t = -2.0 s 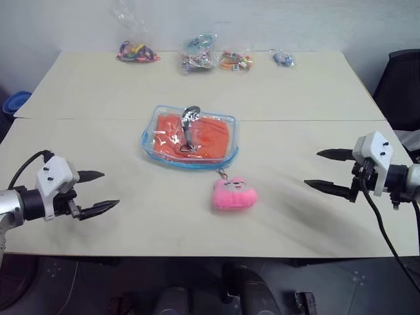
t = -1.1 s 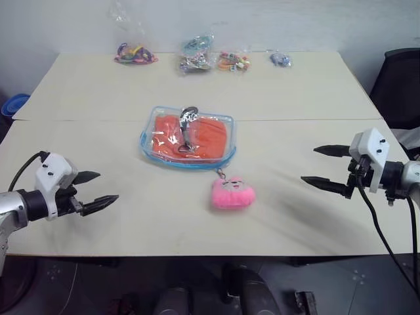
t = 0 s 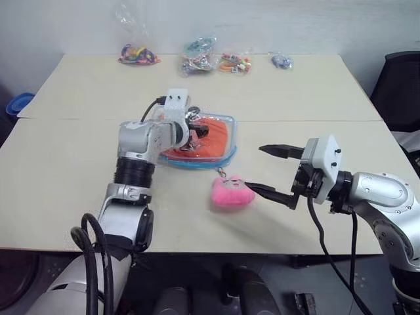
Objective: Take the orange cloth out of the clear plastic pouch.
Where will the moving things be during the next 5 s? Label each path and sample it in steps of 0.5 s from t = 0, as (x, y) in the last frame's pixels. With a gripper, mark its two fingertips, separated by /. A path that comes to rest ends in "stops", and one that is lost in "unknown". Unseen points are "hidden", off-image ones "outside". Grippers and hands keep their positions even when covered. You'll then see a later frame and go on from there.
black strap in plastic wrapper: (188, 129) (194, 131) (155, 123) (176, 121) (165, 123) (168, 122) (171, 123) (124, 131) (9, 152) (20, 182) (24, 184)
clear plastic pouch with blue trim: (190, 138) (190, 138) (180, 138) (198, 137) (187, 137) (190, 137) (190, 137) (189, 137) (184, 137) (187, 137) (190, 137)
orange cloth: (190, 138) (190, 138) (181, 138) (198, 137) (187, 138) (190, 137) (190, 137) (190, 137) (184, 137) (188, 137) (190, 137)
pink plush keychain: (233, 192) (233, 192) (224, 192) (238, 193) (229, 192) (232, 192) (232, 192) (232, 192) (227, 192) (230, 192) (232, 192)
left gripper: (205, 127)/(208, 133) (199, 137)/(204, 148) (84, 121)/(89, 123) (83, 130)/(88, 141) (186, 123)/(189, 127) (182, 114)/(184, 119) (186, 131)/(188, 135) (135, 139)/(137, 143) (20, 159)/(23, 163) (23, 179)/(26, 183) (86, 129)/(110, 156)
right gripper: (259, 148)/(243, 182) (257, 144)/(241, 179) (239, 143)/(228, 182) (231, 146)/(225, 185) (234, 150)/(225, 187) (239, 154)/(228, 190) (240, 145)/(227, 181) (241, 144)/(229, 179) (236, 143)/(226, 179) (228, 144)/(221, 182) (237, 150)/(229, 185)

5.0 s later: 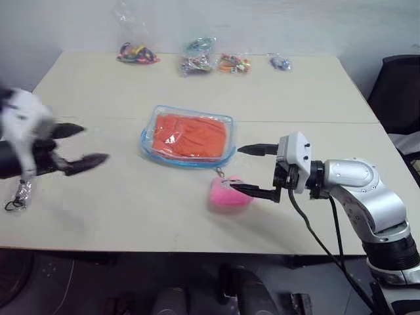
clear plastic pouch with blue trim: (190, 137) (186, 137) (186, 136) (194, 134) (186, 152) (180, 163) (182, 158) (180, 158) stops
orange cloth: (190, 137) (186, 137) (186, 136) (193, 134) (186, 152) (178, 162) (181, 158) (179, 158) stops
pink plush keychain: (232, 192) (229, 192) (228, 192) (230, 192) (228, 199) (233, 203) (232, 203) (231, 202) (230, 202) (228, 203) (226, 203)
left gripper: (86, 129)/(110, 156) (138, 132)/(142, 161) (150, 131)/(149, 156) (157, 145)/(157, 149) (144, 162)/(144, 165) (147, 182)/(148, 185) (143, 173)/(145, 184) (143, 168)/(147, 189) (146, 170)/(152, 191) (150, 169)/(156, 192) (157, 166)/(161, 189)
right gripper: (237, 150)/(229, 185) (246, 151)/(234, 185) (249, 150)/(236, 184) (250, 150)/(236, 183) (249, 152)/(236, 187) (250, 175)/(245, 211) (249, 177)/(244, 212) (243, 185)/(239, 211) (230, 195)/(230, 202) (238, 198)/(237, 207) (233, 200)/(233, 205)

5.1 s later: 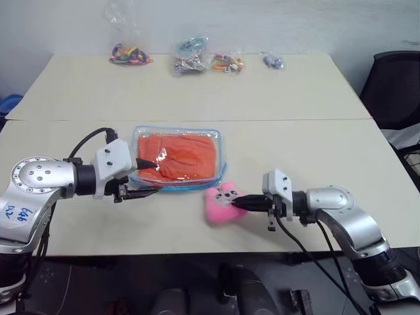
clear plastic pouch with blue trim: (177, 158) (180, 158) (178, 158) (178, 158) (177, 157) (175, 156) (185, 157) (201, 160) (206, 164) (204, 167) (207, 168)
orange cloth: (177, 158) (179, 158) (178, 158) (178, 158) (176, 157) (175, 155) (185, 156) (201, 160) (206, 165) (205, 169) (208, 169)
pink plush keychain: (225, 203) (199, 207) (202, 208) (205, 207) (197, 204) (192, 200) (168, 195) (130, 188) (111, 183) (116, 183) (122, 185)
left gripper: (159, 165)/(162, 188) (171, 166)/(173, 190) (195, 184)/(197, 207) (207, 198)/(206, 221) (195, 199)/(196, 211) (187, 199)/(190, 203) (163, 192)/(166, 196) (123, 182)/(126, 188) (98, 173)/(105, 185) (95, 166)/(109, 189) (111, 135)/(121, 168)
right gripper: (232, 200)/(232, 204) (204, 202)/(203, 208) (214, 188)/(212, 205) (225, 168)/(222, 185) (222, 166)/(221, 183) (212, 166)/(213, 182) (218, 171)/(220, 184) (236, 184)/(238, 189) (245, 183)/(246, 197) (247, 174)/(248, 207) (251, 172)/(247, 209)

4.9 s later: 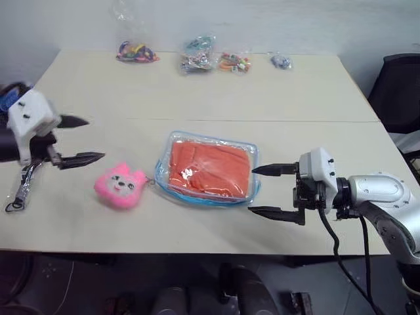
clear plastic pouch with blue trim: (208, 168) (206, 168) (211, 168) (220, 166) (226, 163) (226, 162) (226, 162) (225, 161) (232, 161) (239, 157) (249, 154)
orange cloth: (209, 169) (207, 169) (211, 169) (220, 167) (226, 163) (225, 163) (225, 163) (225, 162) (234, 165) (240, 180) (305, 129)
pink plush keychain: (121, 186) (126, 182) (132, 182) (145, 185) (165, 192) (165, 192) (166, 191) (168, 191) (174, 187) (175, 185) (175, 194)
left gripper: (90, 123)/(106, 154) (158, 159)/(154, 191) (170, 159)/(165, 181) (182, 170)/(184, 174) (198, 176)/(200, 180) (199, 176)/(200, 179) (199, 175)/(200, 178) (199, 173)/(201, 177) (206, 162)/(208, 166) (201, 161)/(200, 165) (195, 170)/(198, 190)
right gripper: (251, 171)/(247, 208) (250, 176)/(246, 213) (251, 180)/(245, 217) (250, 181)/(243, 213) (246, 174)/(241, 190) (249, 172)/(244, 188) (245, 172)/(242, 186) (233, 174)/(232, 184) (237, 179)/(238, 185) (258, 173)/(258, 177) (337, 114)/(335, 119)

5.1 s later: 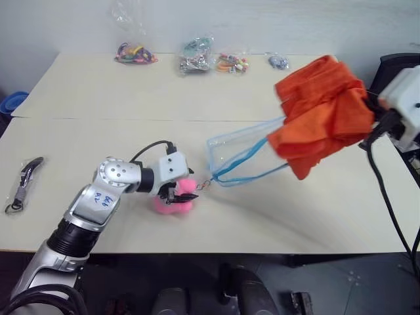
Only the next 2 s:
orange cloth: (322, 115) (311, 129) (342, 110) (359, 183) (369, 190)
pink plush keychain: (175, 196) (183, 190) (179, 185) (190, 184) (189, 184)
left gripper: (194, 173)/(199, 196) (193, 159)/(201, 182) (181, 148)/(189, 175) (181, 130)/(188, 161) (169, 144)/(172, 176)
right gripper: (356, 100)/(354, 105) (352, 102)/(350, 109) (387, 96)/(385, 102) (360, 190)/(356, 198) (402, 188)/(391, 215)

